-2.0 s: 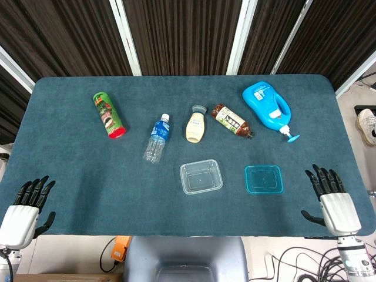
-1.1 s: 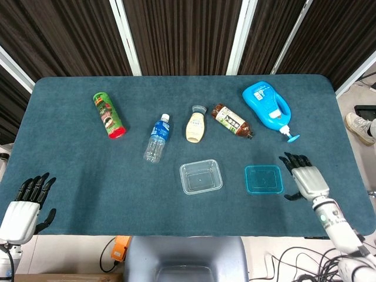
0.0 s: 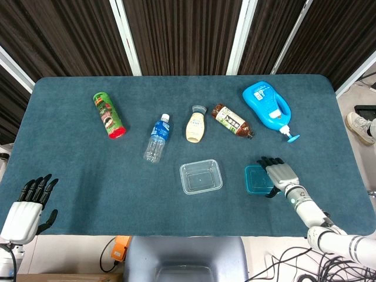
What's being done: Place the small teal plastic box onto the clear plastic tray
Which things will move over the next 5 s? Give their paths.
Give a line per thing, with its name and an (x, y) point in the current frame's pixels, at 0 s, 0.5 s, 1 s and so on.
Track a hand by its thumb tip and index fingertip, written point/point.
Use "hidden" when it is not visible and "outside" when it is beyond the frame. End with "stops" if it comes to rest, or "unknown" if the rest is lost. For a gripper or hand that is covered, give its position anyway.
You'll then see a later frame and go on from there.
teal plastic box lid: (264, 179) (264, 179) (264, 179) (264, 177) (261, 171) (246, 165) (214, 175) (203, 177) (202, 176) stops
right robot hand: (266, 196)/(257, 161) (264, 196)/(257, 162) (264, 195)/(258, 162) (265, 193)/(259, 159) (261, 188)/(255, 153) (247, 183)/(240, 146) (217, 193)/(207, 157) (210, 194)/(198, 159) (208, 193)/(196, 158) (205, 193)/(193, 159) (204, 194)/(193, 159)

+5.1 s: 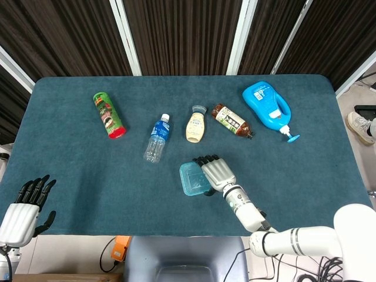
right robot hand: (204, 194)/(193, 159) (204, 194)/(193, 160) (205, 194)/(194, 160) (205, 194)/(194, 160) (207, 193)/(196, 160) (207, 193)/(195, 159) (209, 194)/(196, 159) (206, 202)/(189, 167) (202, 205)/(185, 171) stops

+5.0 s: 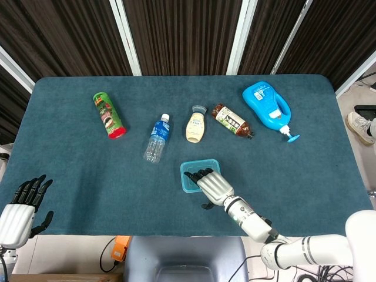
right robot hand: (202, 206)/(184, 173) (202, 206)/(184, 173) (202, 206)/(184, 173) (204, 207)/(186, 174) (204, 213)/(185, 180) (204, 211)/(185, 179) (204, 211)/(185, 179) (205, 211)/(185, 180) (208, 207)/(190, 175) (240, 204)/(229, 168) (279, 207)/(277, 169)

